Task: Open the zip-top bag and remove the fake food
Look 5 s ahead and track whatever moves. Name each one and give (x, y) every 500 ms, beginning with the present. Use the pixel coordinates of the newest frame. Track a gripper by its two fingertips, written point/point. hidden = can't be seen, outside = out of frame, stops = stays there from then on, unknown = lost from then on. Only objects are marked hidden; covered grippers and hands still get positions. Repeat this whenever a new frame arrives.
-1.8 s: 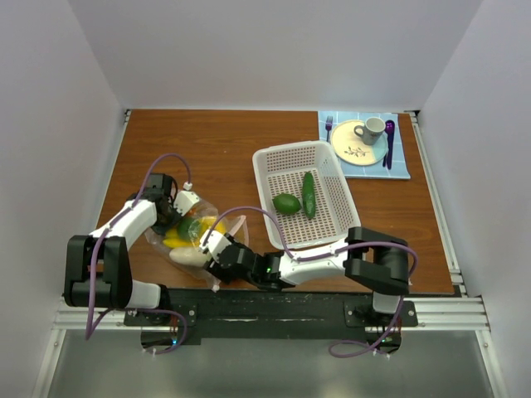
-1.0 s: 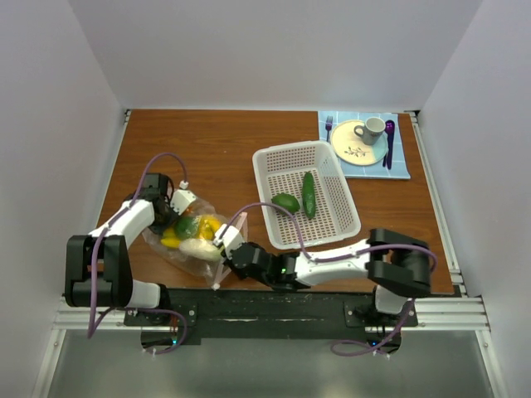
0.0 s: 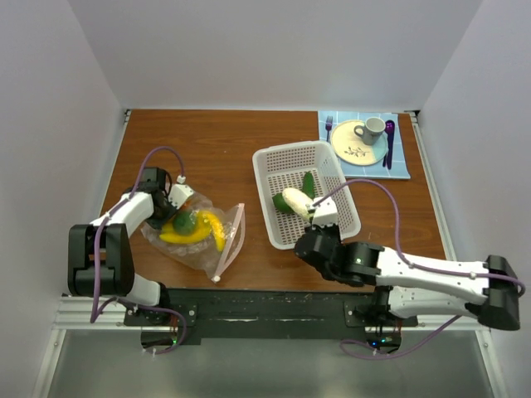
clear zip-top bag: (197, 235) (197, 235) (197, 235) (196, 235) (193, 235) (192, 232) (191, 230) (191, 227) (191, 222) (191, 228) (192, 234)
white plastic basket: (305, 194) (305, 194) (305, 194) (305, 194) (305, 194) (305, 194) (309, 194) (315, 193) stops
white radish with green top: (301, 205) (313, 207) (318, 208) (318, 208) (318, 208) (318, 208) (322, 206) (329, 203) (333, 199) stops
single yellow banana: (213, 227) (213, 227) (213, 227) (211, 225) (204, 227) (212, 227) (241, 221) (276, 214) (305, 190) (321, 209) (332, 224)
yellow banana bunch: (185, 233) (185, 233) (185, 233) (185, 233) (182, 238) (191, 243) (193, 244) (192, 243) (195, 241) (198, 246) (200, 250)
round green lime: (184, 222) (184, 222) (184, 222) (184, 222) (184, 227) (196, 234) (199, 235) (199, 235) (204, 235) (205, 240) (206, 243)
small orange pumpkin: (183, 207) (183, 207) (183, 207) (183, 207) (186, 210) (191, 206) (195, 208) (200, 213) (205, 215) (206, 220) (205, 224)
small yellow lemon: hidden hidden hidden hidden hidden (172, 220) (176, 220) (181, 220) (186, 216) (187, 220) (184, 225)
dark green avocado: (286, 203) (284, 203) (283, 203) (283, 203) (283, 203) (283, 203) hidden hidden (295, 208) (297, 209) (299, 210)
green cucumber: (309, 195) (302, 195) (298, 195) (298, 195) (298, 195) (298, 195) (300, 194) (302, 193) (304, 192) stops
robot's left gripper: (157, 226)/(157, 226) (157, 226)/(157, 226) (157, 227)/(157, 227) (157, 227)/(157, 227) (159, 233)/(159, 233) (157, 221)/(157, 221) (151, 218)/(151, 218) (149, 208)/(149, 208) (152, 198)/(152, 198) (156, 221)/(156, 221) (155, 224)/(155, 224)
robot's right gripper: (319, 224)/(319, 224) (290, 203)/(321, 197) (243, 245)/(254, 236) (221, 254)/(238, 239) (208, 252)/(224, 239) (230, 246)/(234, 243) (242, 254)/(247, 250) (306, 254)/(312, 252) (315, 218)/(328, 216) (292, 223)/(324, 214) (250, 260)/(274, 241)

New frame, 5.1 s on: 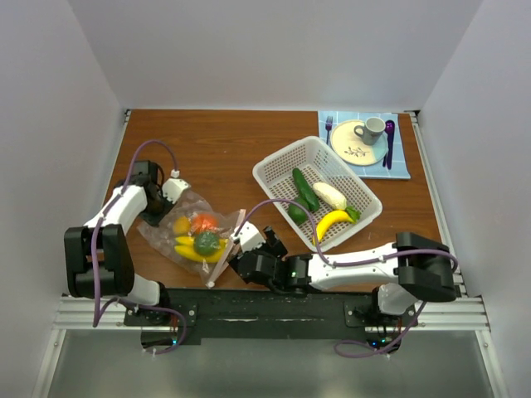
yellow banana bunch: (200, 250) (194, 251) (189, 252) (194, 251) stops
round green lime: (207, 243) (199, 243) (194, 244) (201, 243) stops
robot's right gripper: (243, 261)/(265, 242) (224, 251)/(246, 235) (209, 253)/(229, 238) (222, 241)/(243, 232) (217, 255)/(238, 244) (226, 257)/(242, 248) (220, 259)/(236, 250) (224, 256)/(240, 246) (231, 258)/(243, 250) (211, 252)/(227, 241) (218, 241)/(229, 235)

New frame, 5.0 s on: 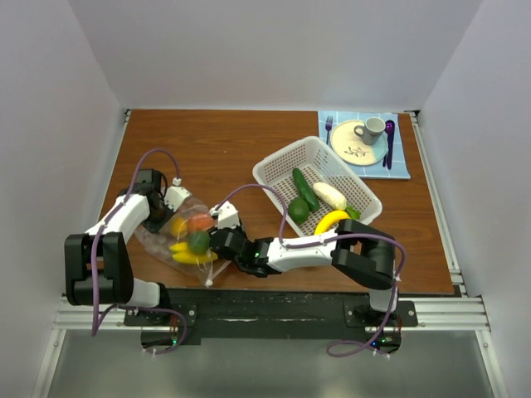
clear zip-top bag: (184, 239) (183, 240) (190, 242) (193, 240) (199, 236) (201, 237) (199, 239) (194, 243) (187, 249) (183, 251) (180, 252)
yellow banana bunch: (194, 253) (199, 259) (233, 258) (270, 240) (309, 220) (322, 213) stops
round green lime: (198, 242) (199, 245) hidden hidden (219, 265) (221, 265) (216, 265) (206, 268) (194, 274) (188, 270) hidden
small orange pumpkin: (200, 225) (201, 225) (198, 221) (203, 223) (213, 225) (216, 227) (214, 229) (211, 233) (209, 240) (205, 239) (202, 239)
small yellow lemon: (178, 226) (177, 227) (177, 228) (181, 228) (191, 227) (193, 229) (191, 229) (190, 232) (186, 240) (182, 242) (179, 246)
robot's left gripper: (154, 231)/(154, 231) (154, 233)/(154, 233) (154, 233)/(154, 233) (155, 234)/(155, 234) (163, 214)/(163, 214) (164, 229)/(164, 229) (164, 228)/(165, 228) (165, 235)/(165, 235) (163, 241)/(163, 241) (162, 245)/(162, 245) (161, 248)/(161, 248)
robot's right gripper: (218, 241)/(230, 235) (223, 239)/(224, 239) (255, 242)/(256, 242) (301, 220)/(302, 220) (332, 206)/(356, 212) (284, 224)/(316, 216) (250, 254)/(266, 241) (220, 269)/(238, 248) (206, 294)/(219, 268) (189, 279)/(208, 255) (179, 279)/(199, 256)

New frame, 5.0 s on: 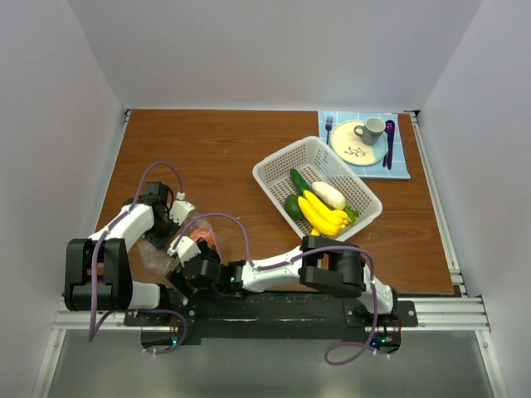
clear zip-top bag: (180, 252) (182, 253) (185, 242) (194, 237) (207, 228) (206, 231) (205, 234) (200, 237) stops
yellow banana bunch: (321, 213) (321, 213) (321, 213) (321, 213) hidden (309, 214) stops
round green lime: hidden hidden (231, 235) (268, 207) hidden (292, 202) stops
small orange pumpkin: (202, 239) (204, 237) (202, 227) (212, 226) (232, 228) (234, 230) (230, 230) (229, 231) hidden hidden hidden
small yellow lemon: (179, 246) (179, 246) (178, 233) (189, 228) (211, 225) (211, 228) (208, 228) (208, 228) (205, 233) (203, 242) (199, 244)
dark green avocado: (295, 206) (295, 206) (295, 206) hidden (286, 197) (282, 190) stops
robot's left gripper: (161, 248)/(161, 248) (161, 248)/(161, 248) (158, 233)/(158, 233) (165, 219)/(165, 219) (170, 213)/(170, 213) (170, 215)/(171, 216) (151, 202)/(172, 213) (191, 209)/(203, 217) (201, 210)/(210, 217) (202, 221)/(210, 228) (210, 223)/(216, 231)
robot's right gripper: (178, 279)/(198, 256) (186, 271)/(201, 255) (223, 250)/(240, 237) (291, 196)/(313, 196) (298, 202)/(329, 202) (257, 255)/(282, 236) (249, 266)/(269, 246) (239, 245)/(261, 227) (223, 246)/(244, 226) (224, 236)/(245, 217) (222, 239)/(242, 220)

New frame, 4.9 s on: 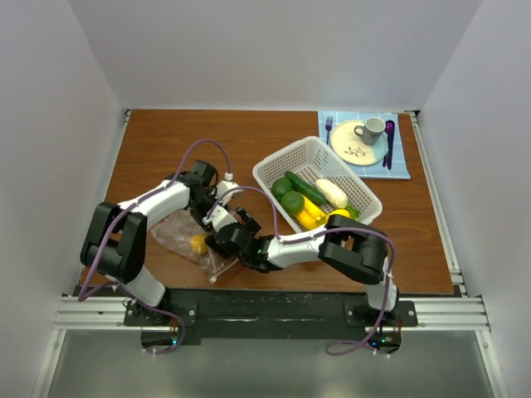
clear zip-top bag: (198, 239) (199, 239) (206, 238) (212, 238) (214, 241) (206, 242) (206, 241) (207, 241) (209, 238) (209, 238) (203, 232)
small orange pumpkin: hidden hidden hidden (245, 236) (243, 241) (228, 241) (227, 240) (227, 241) hidden hidden (241, 221)
small yellow lemon: (199, 244) (197, 245) (202, 249) (210, 251) (208, 253) (203, 254) (204, 253) (204, 253) (205, 252) (203, 253) (203, 245)
robot's left gripper: (208, 224)/(215, 231) (214, 226)/(219, 234) (198, 220)/(203, 225) (204, 220)/(209, 224) (190, 221)/(195, 226) (186, 221)/(191, 226) (184, 220)/(189, 225) (184, 220)/(189, 225) (188, 222)/(192, 226) (192, 221)/(196, 226) (178, 215)/(181, 218)
robot's right gripper: (223, 239)/(243, 220) (220, 239)/(237, 222) (230, 241)/(248, 225) (246, 240)/(265, 225) (237, 247)/(260, 229) (234, 252)/(257, 232) (251, 239)/(258, 233) (228, 258)/(249, 237) (221, 247)/(240, 225) (217, 244)/(231, 228) (226, 236)/(243, 219)

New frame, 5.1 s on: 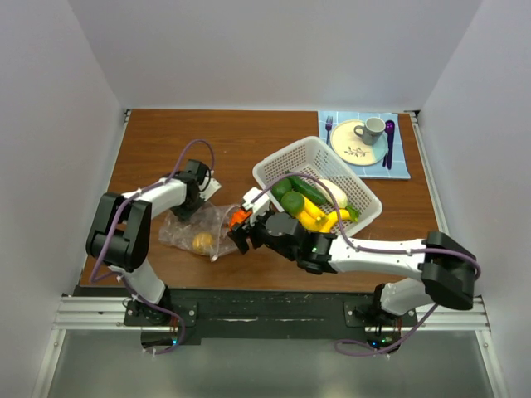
clear zip-top bag: (202, 231) (210, 230) (212, 232) (212, 236) (212, 239) (212, 247) (217, 249) (219, 248) (212, 245) (203, 238) (200, 237)
small orange pumpkin: (241, 221) (308, 199) (326, 195) (325, 198) stops
small yellow lemon: (203, 243) (205, 243) (205, 244) (204, 245) (203, 246) (207, 250) (212, 252) hidden (218, 254) (215, 250) (214, 249)
robot's left gripper: (177, 215)/(181, 218) (181, 189)/(192, 199) (183, 238)/(186, 241) (189, 235)/(192, 237) (189, 237)/(191, 240) (199, 250)/(199, 250) (211, 251)/(211, 251) (208, 250)/(208, 250) (198, 249)/(198, 249) (180, 240)/(180, 240) (181, 240)/(181, 240)
robot's right gripper: (230, 232)/(248, 214) (298, 194)/(329, 193) (270, 217)/(297, 206) (243, 244)/(259, 229) (221, 257)/(241, 236) (212, 263)/(231, 241) (209, 265)/(227, 243) (213, 262)/(226, 247) (223, 259)/(233, 247) (236, 247)/(242, 241) (211, 260)/(231, 237)

